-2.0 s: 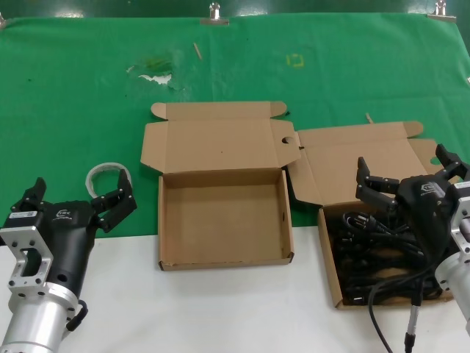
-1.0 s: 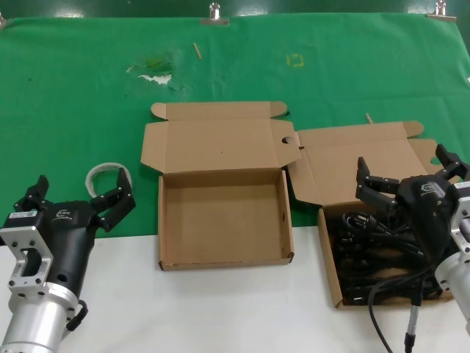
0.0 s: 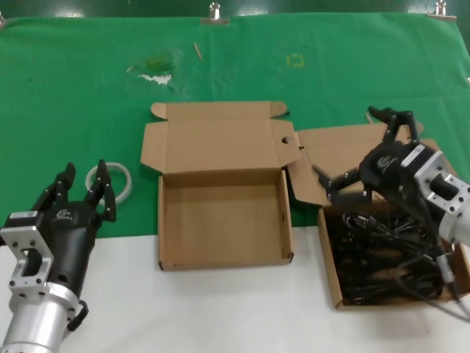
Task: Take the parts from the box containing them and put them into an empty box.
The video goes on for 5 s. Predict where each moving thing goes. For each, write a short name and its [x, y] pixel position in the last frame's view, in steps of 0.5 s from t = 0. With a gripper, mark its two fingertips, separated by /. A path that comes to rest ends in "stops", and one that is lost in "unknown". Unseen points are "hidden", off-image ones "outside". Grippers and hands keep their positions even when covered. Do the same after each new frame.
bundled black power cord: [386, 234] [386, 234] [386, 234] [386, 234] [386, 234] [386, 234] [386, 236] [385, 239] [384, 229] [345, 188] [287, 188]
robot's left gripper: [69, 166]/[102, 163] [81, 163]/[92, 162] stops
robot's right gripper: [314, 170]/[366, 113] [349, 273]/[340, 195] [403, 289]/[376, 220] [393, 270]/[369, 204] [399, 276]/[375, 211] [396, 275]/[375, 214] [388, 264]/[373, 220] [381, 248]/[374, 228] [379, 232]/[376, 223] [338, 196]/[336, 186] [281, 195]/[278, 184]

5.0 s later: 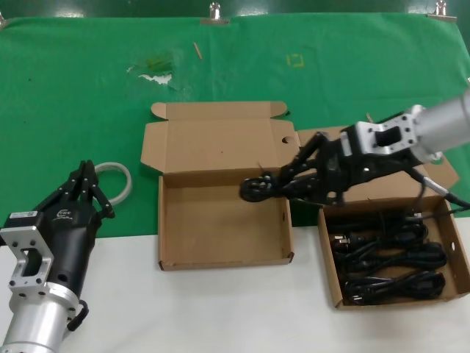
bundled black power cord: [287, 188] [261, 196] [234, 204] [230, 197] [224, 221] stops
robot's left gripper: [83, 163]/[90, 162] [83, 163]/[90, 162] [83, 163]/[90, 162] [83, 163]/[90, 162] [83, 163]/[90, 162] [81, 163]/[92, 162] [73, 165]/[100, 163] [56, 171]/[113, 166] [47, 176]/[121, 169] stops
robot's right gripper: [281, 195]/[278, 184] [238, 203]/[235, 193] [227, 212]/[223, 203] [223, 204]/[220, 195] [224, 208]/[219, 190] [228, 217]/[218, 175] [225, 211]/[228, 155] [237, 199]/[264, 140] [268, 184]/[315, 137] [317, 171]/[381, 142] [365, 162]/[440, 149]

